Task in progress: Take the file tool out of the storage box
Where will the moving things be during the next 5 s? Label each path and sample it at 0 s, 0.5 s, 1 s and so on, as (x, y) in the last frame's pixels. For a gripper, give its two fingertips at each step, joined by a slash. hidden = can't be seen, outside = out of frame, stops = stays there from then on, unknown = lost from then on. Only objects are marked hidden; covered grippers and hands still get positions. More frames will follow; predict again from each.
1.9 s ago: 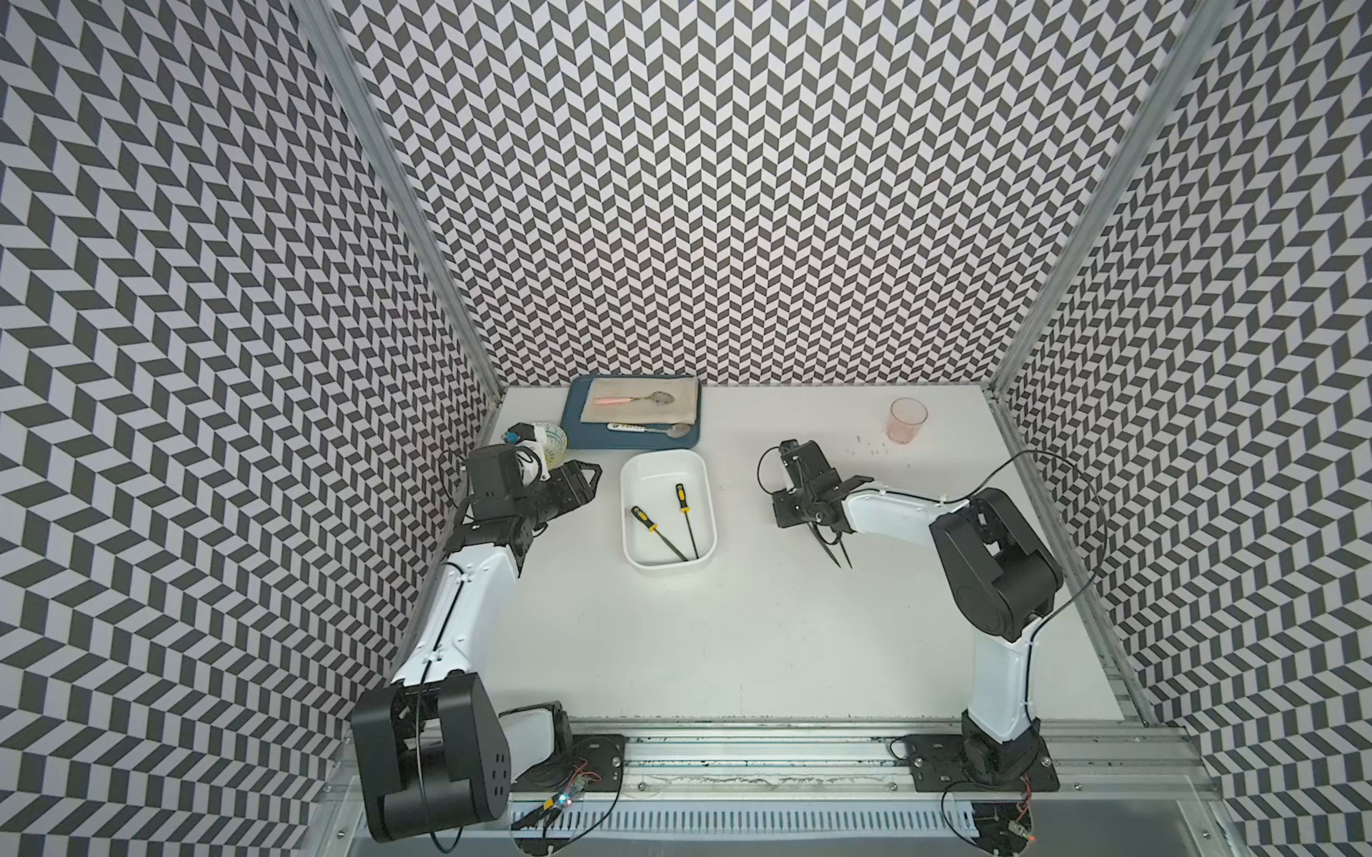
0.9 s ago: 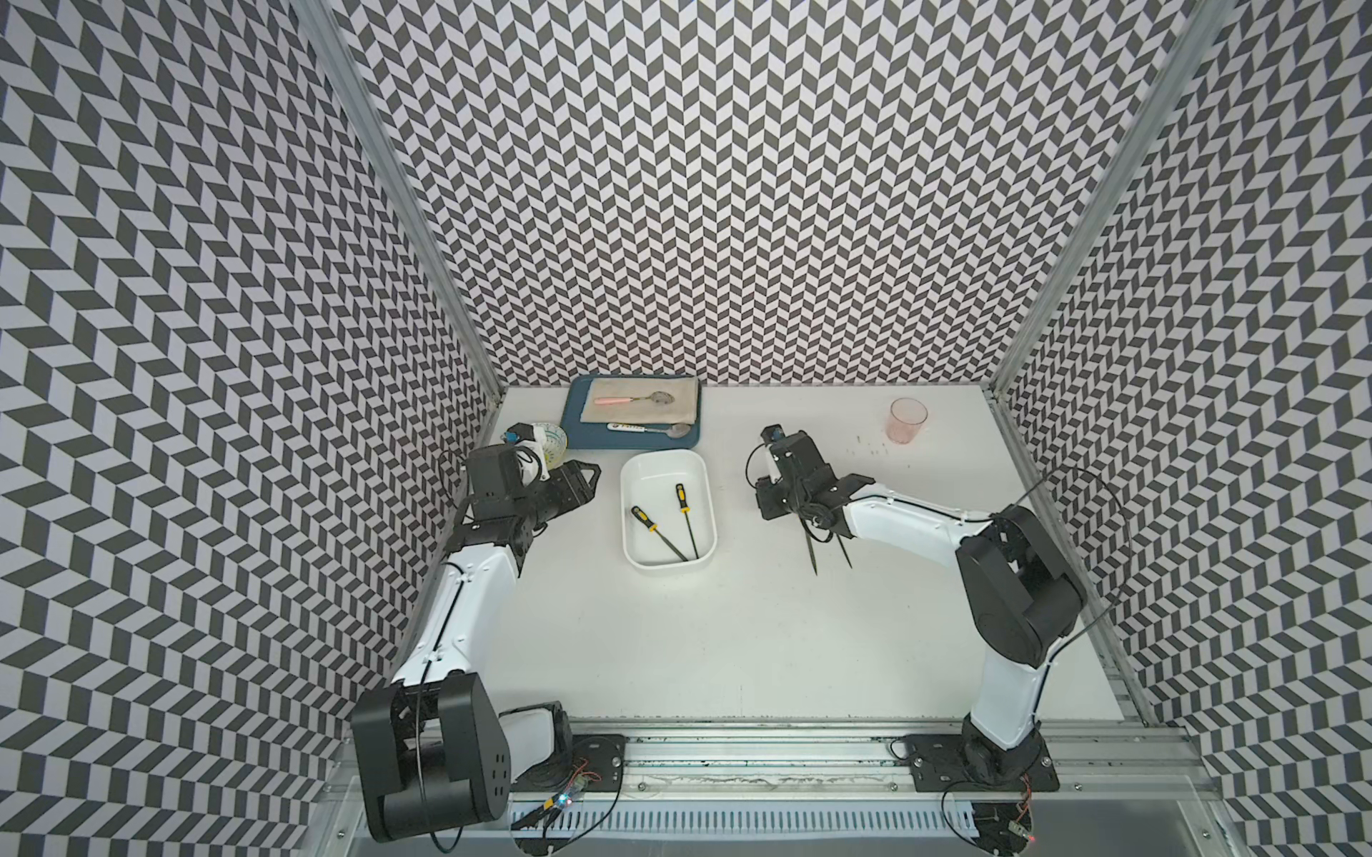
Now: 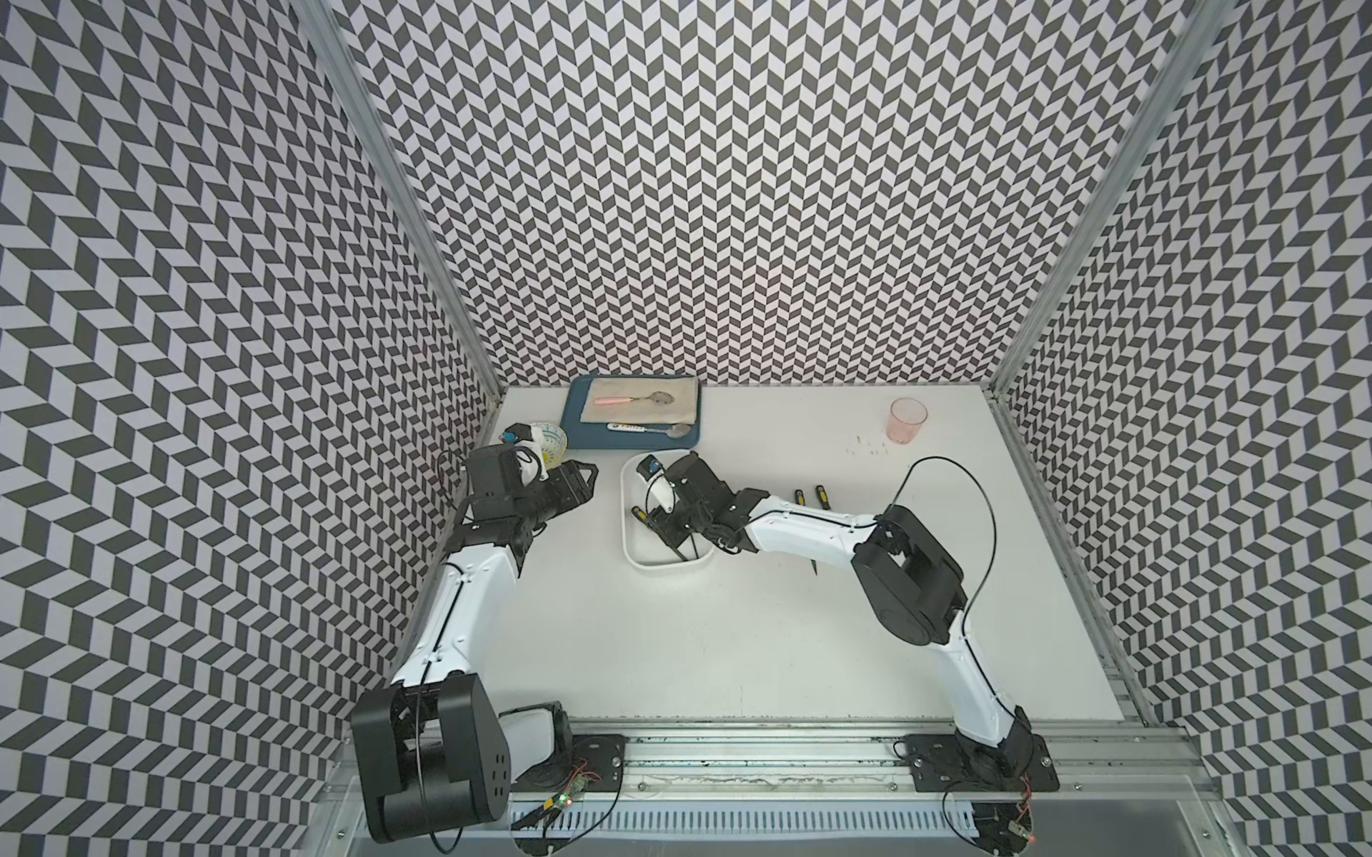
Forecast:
file with yellow-black handle: (658, 531) (658, 531) (658, 531) (658, 531) (666, 526) (674, 518) (709, 488) (815, 489) (857, 500) (855, 510) (854, 513)
robot's right gripper: (645, 523)/(662, 506) (641, 531)/(658, 514) (634, 521)/(650, 504) (639, 519)/(647, 512) (645, 512)/(650, 508) (646, 493)/(652, 489) (673, 445)/(680, 442) (799, 462)/(806, 460) (840, 470)/(847, 469) (839, 484)/(845, 483) (839, 486)/(845, 485)

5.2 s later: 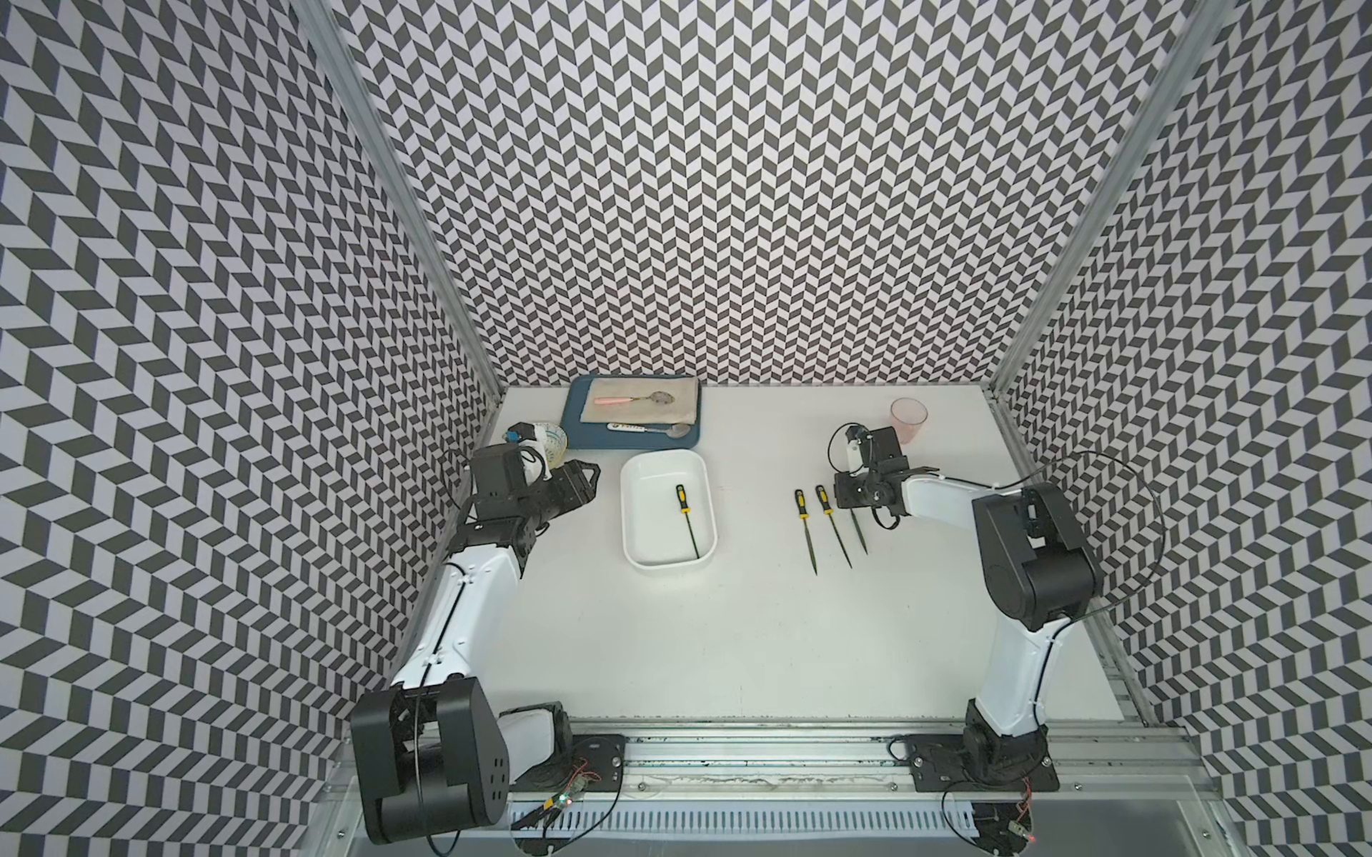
robot's right gripper: (839, 489)/(845, 489) (834, 490)/(851, 489) (835, 489)/(855, 488) (766, 457)/(790, 449) (662, 477)/(686, 464) (659, 489)/(684, 477) (653, 495)/(679, 484) (661, 502)/(686, 491) (663, 503)/(685, 495) (668, 497)/(674, 495) (664, 490)/(670, 488)

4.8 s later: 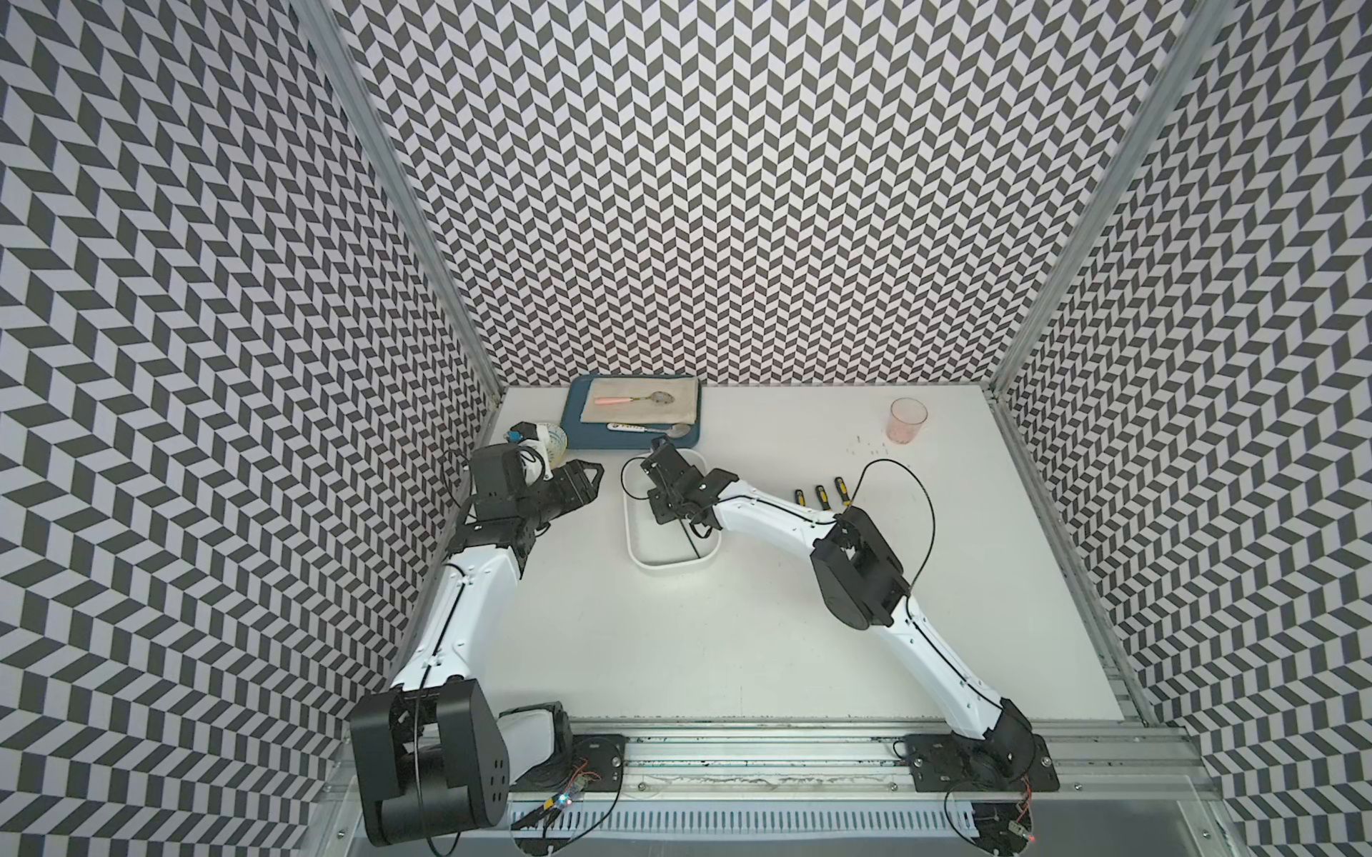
file with yellow-black handle: (682, 521) (690, 503) (730, 488) (758, 517) (772, 531) (779, 533) stops
robot's right gripper: (666, 495)/(672, 493) (665, 461)/(671, 460) (727, 443)/(734, 442) (754, 481)/(760, 481) (765, 503)/(772, 503) (772, 505)/(778, 504) (775, 505)/(781, 505) (772, 505)/(785, 504) (767, 503)/(787, 501) (763, 448)/(805, 444) (878, 399)/(938, 404)

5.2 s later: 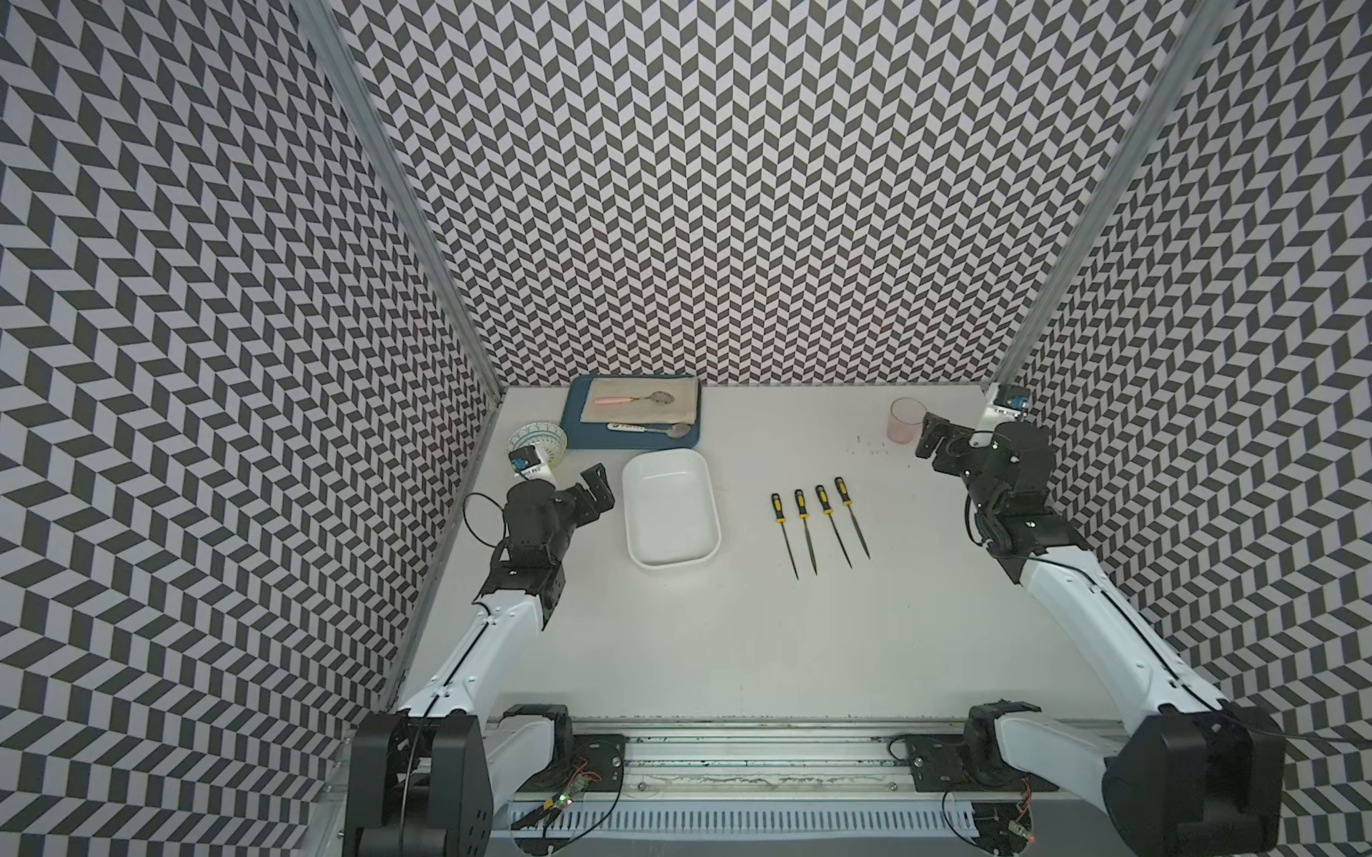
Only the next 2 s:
robot's right gripper: (923, 416)/(980, 430) (922, 470)/(978, 480) (905, 492)/(958, 496) stops

